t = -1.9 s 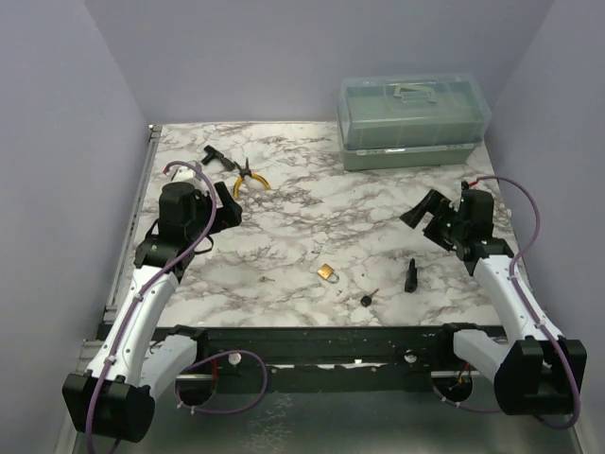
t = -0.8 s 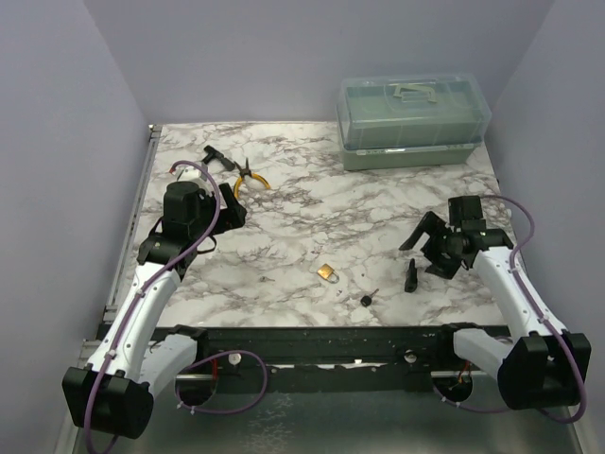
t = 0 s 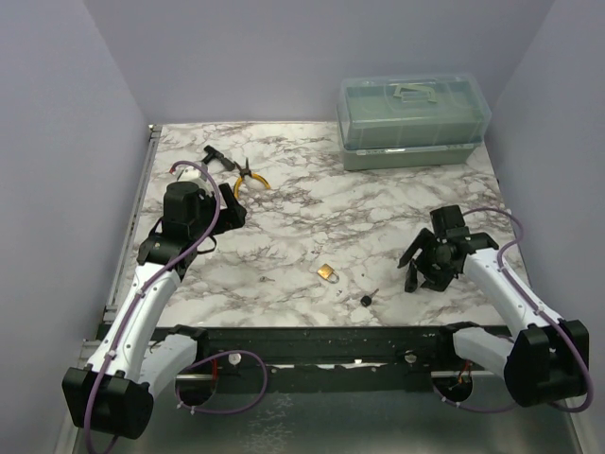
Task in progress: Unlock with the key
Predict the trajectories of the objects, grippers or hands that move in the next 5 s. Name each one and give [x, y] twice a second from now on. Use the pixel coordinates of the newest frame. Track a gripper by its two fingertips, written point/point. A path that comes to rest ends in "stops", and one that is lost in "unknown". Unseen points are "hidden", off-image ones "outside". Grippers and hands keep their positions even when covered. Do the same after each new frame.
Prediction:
black padlock: [411, 276] [411, 276] [411, 276] [411, 276] [411, 276] hidden hidden hidden hidden hidden [278, 241]
robot's left gripper: [217, 216]/[245, 210] [219, 215]/[245, 210] [278, 241]/[300, 245] [349, 271]/[370, 286] [364, 285]/[381, 300] [394, 266]/[418, 280] [409, 266]/[430, 275] [413, 269]/[417, 271] [395, 268]/[401, 270] [312, 227]/[318, 227] [275, 226]/[281, 225]
robot's right gripper: [401, 266]/[423, 284] [402, 251]/[429, 273] [404, 223]/[430, 244] [422, 211]/[450, 233] [435, 210]/[463, 231] [440, 212]/[469, 235] [459, 208]/[486, 234] [459, 208]/[487, 234] [457, 205]/[485, 231] [427, 204]/[454, 225] [392, 242]/[415, 260]

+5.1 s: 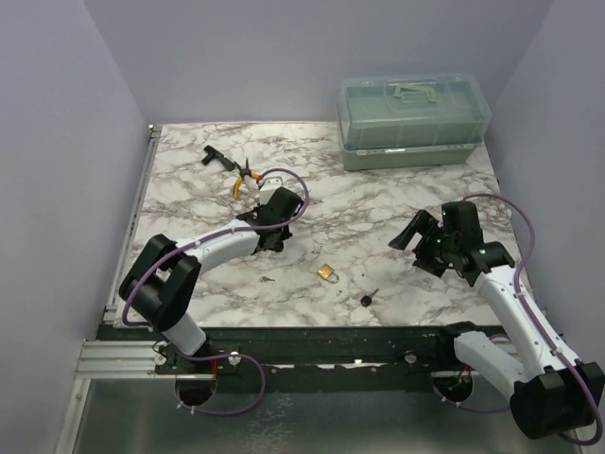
black-headed key: [368, 299] [368, 299] [368, 299] [368, 299] [368, 299] [365, 298] [347, 273] [332, 264] [330, 263] [330, 261] [329, 251]
robot's left gripper: [276, 229]/[281, 228] [272, 234]/[282, 232] [266, 227]/[287, 223] [263, 219]/[287, 215] [262, 223]/[286, 219] [262, 224]/[286, 220] [283, 223]/[305, 222] [310, 238]/[324, 238] [328, 250]/[340, 249] [338, 248]/[338, 248] [333, 233]/[333, 233]
robot's right gripper: [392, 243]/[415, 262] [390, 250]/[414, 268] [374, 273]/[399, 289] [365, 288]/[387, 301] [361, 296]/[376, 304] [364, 298]/[370, 301] [344, 270]/[350, 271] [330, 269]/[334, 266] [328, 267]/[332, 265] [329, 265]/[334, 262] [326, 264]/[347, 254]

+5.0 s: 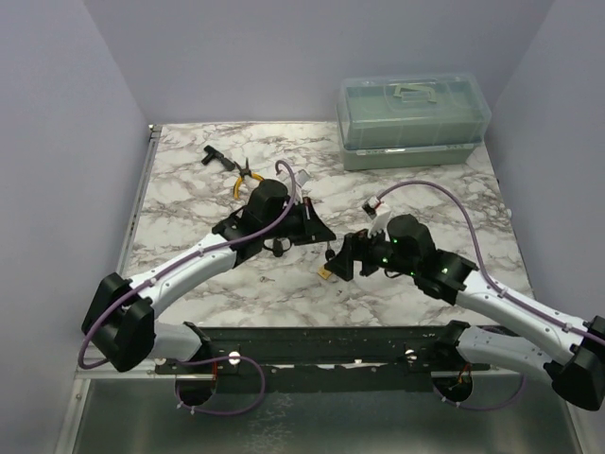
black-headed key: [329, 253] [323, 234] [321, 230] [317, 227] [313, 225] [312, 223] [335, 223] [353, 234] [356, 239] [356, 241] [349, 248]
robot's left gripper: [334, 235]/[334, 235] [324, 213]/[324, 213] [320, 208]/[320, 208] [316, 205]/[316, 205] [311, 204]/[311, 204] [306, 209]/[312, 207] [276, 215]/[298, 208] [267, 242]/[287, 238] [266, 241]/[286, 239] [275, 243]/[281, 242] [277, 235]/[285, 234]
robot's right gripper: [326, 265]/[347, 254] [327, 252]/[335, 244] [320, 239]/[322, 233] [317, 230]/[318, 227] [311, 225]/[312, 224] [312, 221]/[312, 220] [337, 224]/[338, 224] [356, 236]/[356, 236] [358, 239]/[358, 239] [358, 241]/[358, 241] [350, 247]/[350, 247]

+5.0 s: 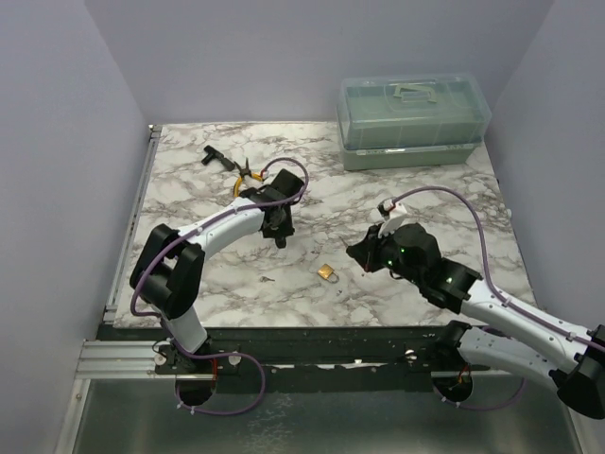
black padlock: [280, 236] [282, 222] [279, 222] [269, 223] [261, 219] [257, 216] [255, 215] [253, 213] [252, 212] hidden [249, 205]
black-headed key: [349, 248] [333, 237] hidden hidden hidden hidden hidden hidden hidden hidden hidden
robot's left gripper: [277, 234]/[285, 233] [281, 211]/[289, 208] [276, 221]/[283, 217] [266, 224]/[273, 220] [264, 223]/[271, 219] [265, 223]/[272, 219] [264, 223]/[271, 219] [265, 222]/[272, 218] [262, 220]/[269, 215] [258, 215]/[265, 211] [261, 211]/[268, 206]
robot's right gripper: [350, 247]/[350, 247] [335, 233]/[335, 233] [308, 226]/[308, 226] [288, 233]/[288, 233] [282, 238]/[282, 238] [280, 234]/[280, 233] [278, 232]/[279, 232] [277, 229]/[277, 229] [273, 227]/[274, 227] [268, 223]/[268, 222] [271, 219]/[271, 218]

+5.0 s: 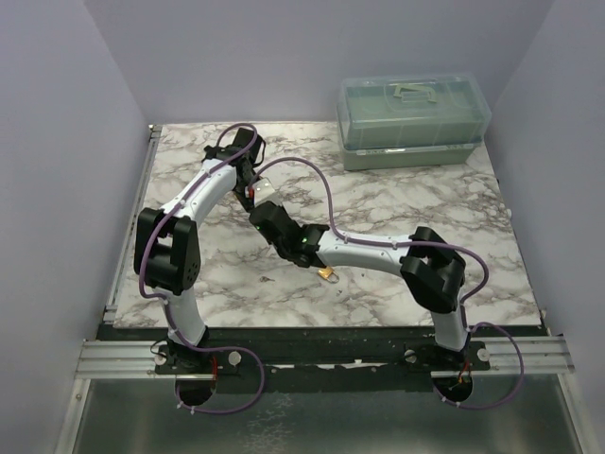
black padlock: [249, 205] [247, 200] hidden hidden [290, 229] [294, 242] [295, 246] hidden [299, 243] [297, 237] [296, 234]
robot's left gripper: [262, 211]/[268, 206] [262, 202]/[268, 197] [260, 199]/[266, 194] [275, 207]/[282, 201] [287, 221]/[293, 216] [291, 246]/[298, 242] [293, 250]/[300, 246] [287, 256]/[310, 244] [280, 248]/[302, 236] [279, 231]/[298, 220] [288, 233]/[298, 227]
robot's right gripper: [271, 218]/[272, 218] [271, 210]/[271, 210] [271, 209]/[271, 209] [287, 216]/[288, 216] [298, 231]/[299, 231] [302, 252]/[302, 252] [303, 255]/[304, 255] [306, 252]/[306, 252] stops

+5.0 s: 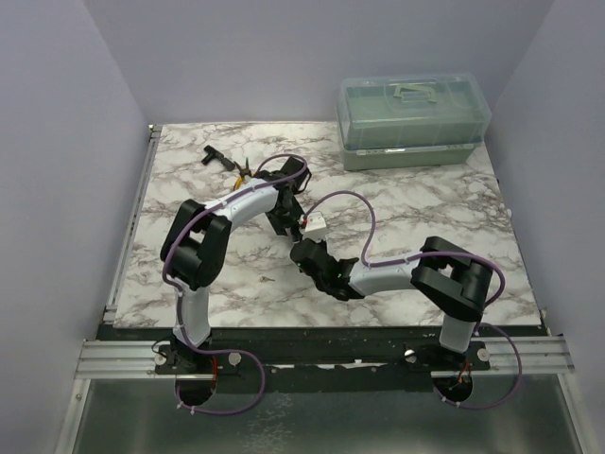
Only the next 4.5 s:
black padlock: [296, 235] [295, 233] [296, 239] [298, 243] [299, 249] [300, 257] [298, 256] [297, 254] [299, 250] [305, 244]
robot's left gripper: [287, 233]/[298, 226] [292, 232]/[299, 228] [293, 236]/[301, 232] [294, 239]/[302, 235] [296, 246]/[303, 243] [296, 254]/[304, 251] [296, 255]/[303, 252] [296, 255]/[303, 252] [283, 251]/[310, 237] [260, 225]/[290, 211]
robot's right gripper: [304, 248]/[304, 248] [303, 246]/[303, 246] [304, 246]/[304, 246] [305, 249]/[305, 249] [304, 256]/[307, 255] [302, 262]/[320, 254] [289, 256]/[306, 249] [297, 259]/[305, 256] [300, 257]/[309, 254] [306, 249]/[314, 247]

